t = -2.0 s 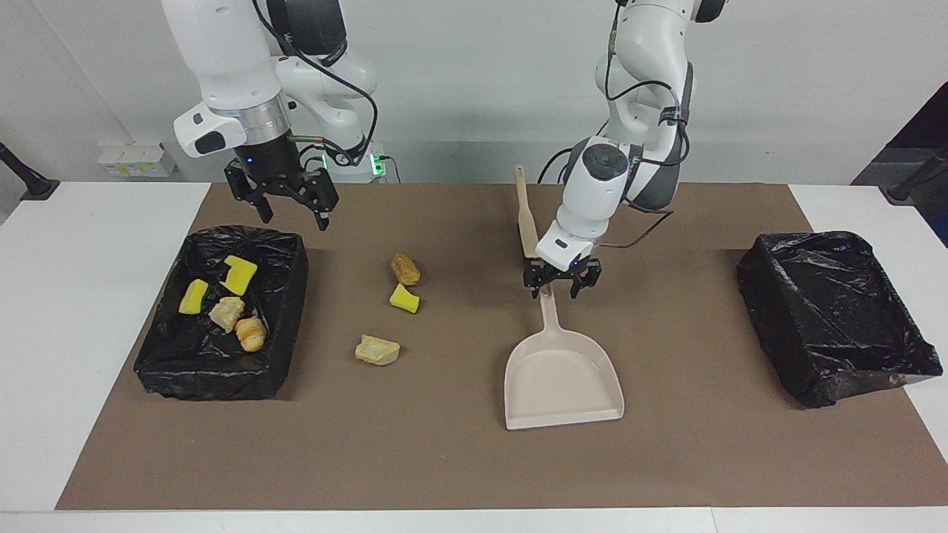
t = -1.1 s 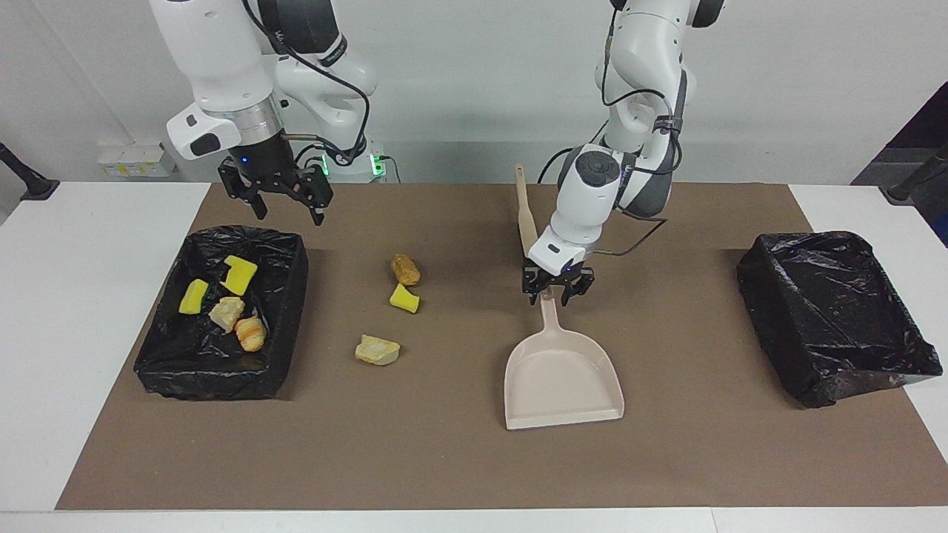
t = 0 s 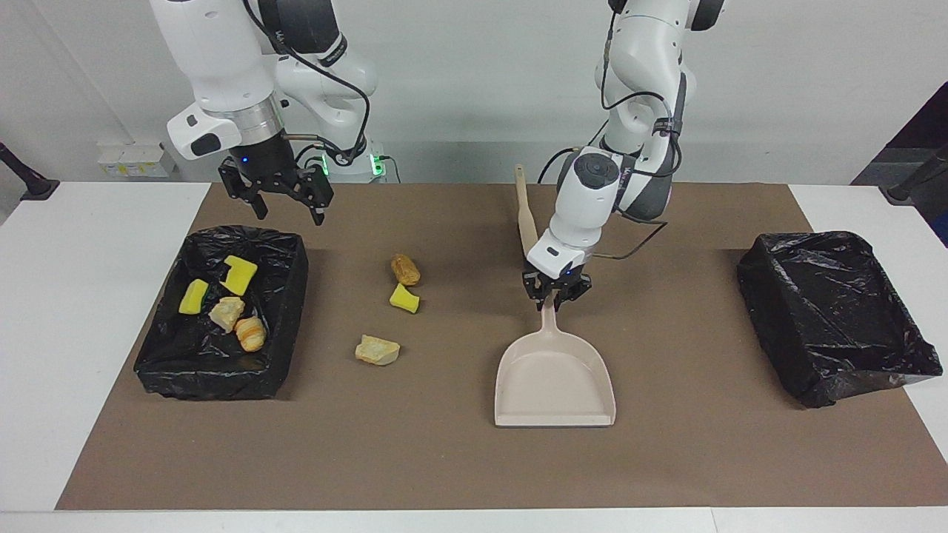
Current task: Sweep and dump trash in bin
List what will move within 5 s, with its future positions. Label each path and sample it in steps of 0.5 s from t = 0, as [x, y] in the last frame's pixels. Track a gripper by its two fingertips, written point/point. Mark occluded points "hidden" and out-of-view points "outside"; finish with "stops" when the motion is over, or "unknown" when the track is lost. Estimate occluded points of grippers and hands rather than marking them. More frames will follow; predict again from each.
beige dustpan: [554, 375] [608, 395] [646, 400] [673, 382] [678, 356] [670, 333] [670, 333] [672, 333] [667, 334] [626, 336] [566, 335]
beige hand brush with black bristles: [527, 224] [527, 224] [527, 224] [527, 224] [527, 224] [527, 224] [527, 224] [523, 224] [518, 230] [449, 247] [380, 256]
robot's left gripper: [544, 310]/[558, 310] [592, 324]/[606, 324] [657, 328]/[672, 333] [712, 322]/[726, 331] [732, 304]/[743, 315] [731, 298]/[739, 310] [731, 298]/[739, 310] [733, 298]/[741, 310] [730, 298]/[738, 310] [689, 305]/[697, 318] [630, 300]/[637, 311]
robot's right gripper: [266, 216]/[318, 222] [271, 217]/[323, 222] [353, 200]/[403, 202] [442, 186]/[483, 187] [491, 189]/[528, 189] [502, 190]/[536, 191] [504, 189]/[531, 189] [513, 191]/[523, 191] [513, 194]/[523, 194] [450, 206]/[461, 207] [383, 205]/[395, 207]

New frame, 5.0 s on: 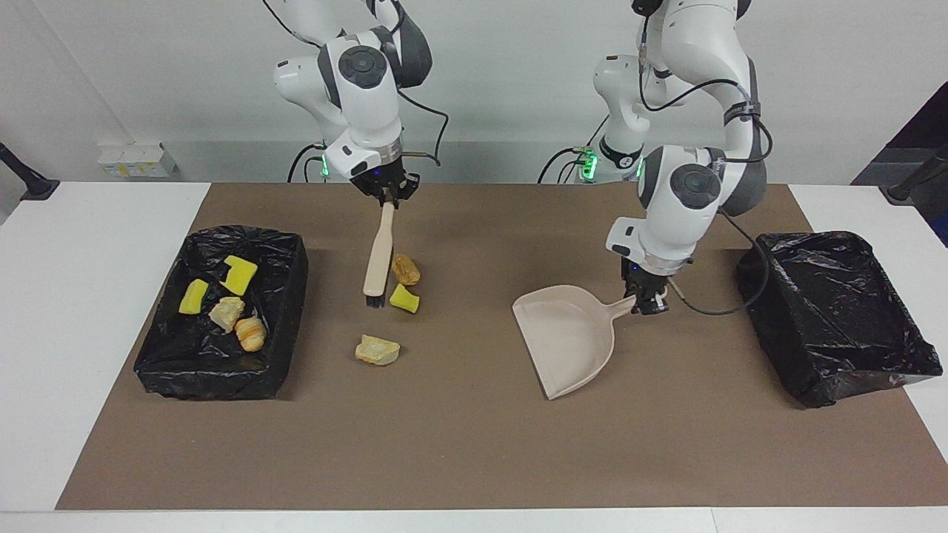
beige dustpan: [567, 336] [537, 311] [532, 305] [525, 303] [519, 300] [528, 293] [535, 273] [525, 262] [516, 260] [522, 270] [536, 292]
beige hand brush with black bristles: [381, 256] [363, 247] [401, 272] [458, 286] [503, 262] [495, 240] [472, 222] [448, 216] [468, 236] [490, 248] [459, 269]
yellow sponge piece: [404, 299] [404, 299] [422, 302] [483, 318] [534, 317] [541, 308] [547, 288] [537, 276] [528, 271] [537, 279] [555, 299]
golden-brown bread roll: [404, 269] [404, 269] [425, 267] [451, 261] [461, 258] [461, 258] [461, 258] [462, 258] [488, 268] [518, 286] [535, 307]
robot's left gripper: [632, 300]/[639, 312] [596, 277]/[602, 288] [592, 272]/[597, 283] [584, 273]/[589, 283] [577, 273]/[582, 284] [590, 275]/[594, 287] [597, 255]/[599, 266] [583, 241]/[586, 251] [570, 238]/[573, 248] [576, 250]/[580, 260] [595, 267]/[600, 277]
robot's right gripper: [385, 205]/[396, 206] [364, 202]/[375, 203] [399, 232]/[409, 233] [450, 249]/[461, 248] [499, 221]/[510, 220] [501, 197]/[511, 198] [479, 178]/[489, 180] [457, 176]/[466, 178] [472, 207]/[481, 208] [495, 207]/[505, 207] [459, 224]/[470, 223]

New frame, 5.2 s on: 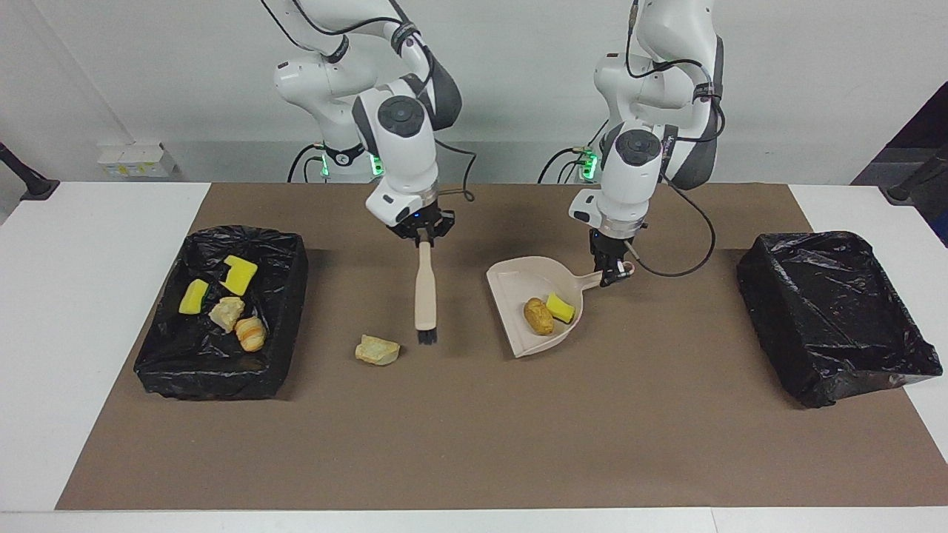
beige dustpan: [538, 302] [540, 310] [542, 310] [542, 307] [541, 304] [538, 301] [534, 302] [533, 302] [540, 311] [597, 315] [671, 303]
beige hand brush with black bristles: [425, 290] [359, 335] [343, 349] [391, 335] [444, 310] [482, 286] [504, 269] [513, 256] [503, 249] [502, 236] [522, 218]
yellow sponge piece: [560, 308] [563, 313] [564, 313] [564, 310] [563, 307] [560, 306] [557, 307] [555, 308] [562, 317] [622, 321] [699, 311]
golden-brown bread roll: [539, 317] [542, 325] [543, 324] [544, 322] [543, 318] [539, 316] [536, 316] [534, 317] [540, 325] [599, 330] [675, 320]
pale striped pastry piece: [378, 351] [378, 351] [378, 351] [421, 336] [469, 322] [497, 312] [504, 304] [505, 301] [512, 310] [567, 312] [639, 298]
robot's left gripper: [598, 274]/[604, 285] [603, 278]/[609, 290] [603, 277]/[610, 288] [603, 276]/[609, 287] [601, 273]/[607, 284] [598, 272]/[603, 283] [594, 276]/[600, 287] [594, 277]/[599, 288] [599, 284]/[605, 295] [651, 291]/[658, 303] [740, 278]/[749, 291]
robot's right gripper: [421, 244]/[433, 244] [342, 288]/[354, 287] [328, 303]/[340, 301] [370, 291]/[382, 288] [438, 262]/[449, 259] [469, 239]/[479, 237] [488, 223]/[499, 221] [497, 211]/[507, 208] [488, 203]/[500, 201] [485, 193]/[496, 192] [512, 179]/[523, 178]

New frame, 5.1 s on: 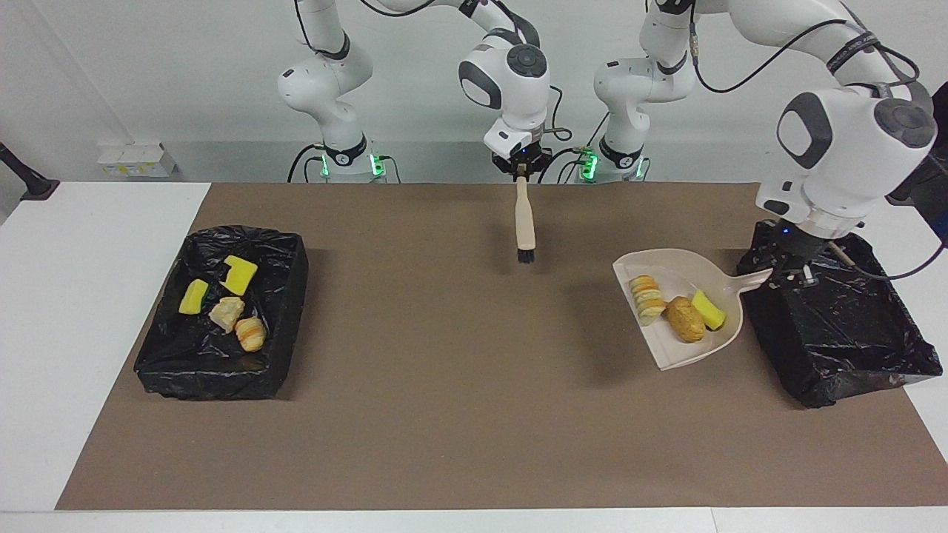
beige dustpan: [680, 302] [771, 287] [850, 281] [895, 285] [917, 271] [920, 252] [868, 267] [786, 308] [700, 332] [583, 355] [532, 353]
yellow sponge piece: [708, 309] [801, 295] [879, 287] [900, 294] [877, 303] [870, 303] hidden [870, 303] stops
golden-brown bread roll: [684, 318] [777, 304] [852, 298] [866, 313] [840, 339] [837, 348] stops
pale striped pastry piece: [647, 296] [737, 281] [807, 277] [820, 292] [801, 305] [801, 305] [801, 305] hidden [801, 305] stops
robot's left gripper: [752, 276]/[760, 289] [855, 265]/[866, 278] outside outside outside outside outside [834, 234]/[852, 243] [719, 257]/[736, 262] [586, 283]/[600, 285] [518, 289]/[536, 289]
robot's right gripper: [515, 180]/[525, 180] [519, 187]/[529, 187] [518, 191]/[528, 191] [520, 196]/[531, 196] [520, 200]/[540, 200] [467, 199]/[507, 204] [392, 201]/[435, 206] [311, 202]/[360, 210] [282, 208]/[332, 217] [267, 197]/[317, 206] [264, 198]/[315, 208]

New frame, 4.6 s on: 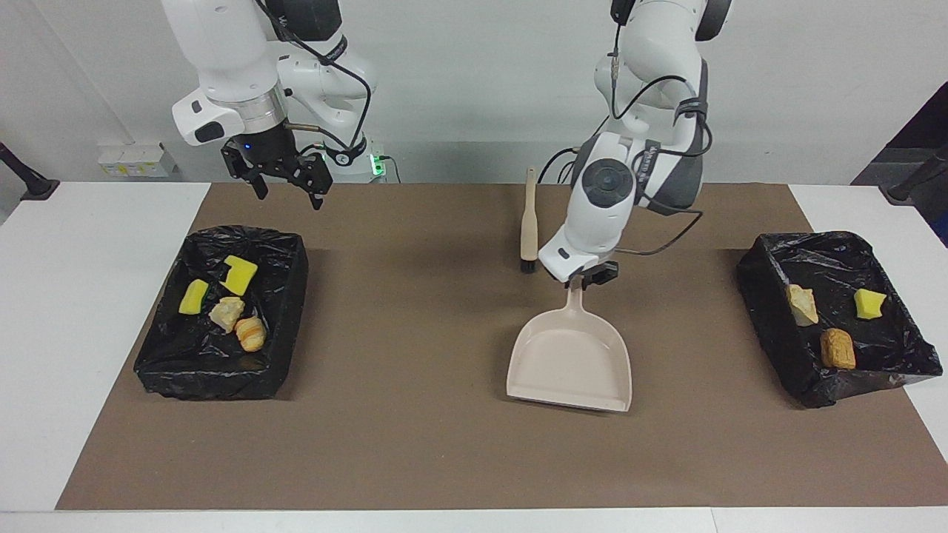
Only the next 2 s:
beige dustpan: [570, 357] [528, 352] stops
robot's left gripper: [572, 285]/[587, 287] [519, 289]/[541, 289] [593, 303]/[637, 298] [688, 293]/[735, 292] [723, 230]/[774, 234]
robot's right gripper: [266, 197]/[317, 206] [263, 198]/[313, 208] [253, 199]/[302, 210] stops

